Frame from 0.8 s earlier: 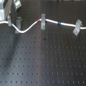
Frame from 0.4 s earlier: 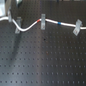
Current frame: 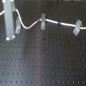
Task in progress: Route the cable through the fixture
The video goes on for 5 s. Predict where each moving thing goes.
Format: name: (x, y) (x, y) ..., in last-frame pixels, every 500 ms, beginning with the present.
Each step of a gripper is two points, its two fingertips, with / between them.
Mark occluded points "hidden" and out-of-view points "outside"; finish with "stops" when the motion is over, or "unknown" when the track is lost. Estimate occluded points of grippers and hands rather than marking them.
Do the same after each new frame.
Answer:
white cable: (38, 21) (38, 21) (38, 21) (38, 21) (38, 21) (38, 22) (38, 22) (38, 23) (38, 24) stops
robot gripper: (13, 10)/(14, 11) (13, 12)/(15, 13) (14, 13)/(15, 14) (14, 14)/(16, 14) (15, 15)/(17, 16) (17, 17)/(19, 17) (19, 17)/(20, 18) (20, 18)/(22, 19) (21, 18)/(22, 18) (23, 17)/(24, 18) (22, 16)/(23, 16)

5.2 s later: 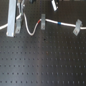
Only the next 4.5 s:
white cable: (37, 24) (37, 24) (38, 20) (38, 21) (37, 21) stops
robot gripper: (21, 15)/(22, 15) (20, 15)/(22, 16) (10, 12)/(12, 13) (13, 15)/(14, 16) (16, 18)/(17, 18) (16, 18)/(18, 19) (17, 18)/(19, 19) (18, 19)/(19, 20) (16, 19)/(17, 20) (14, 19)/(16, 20)

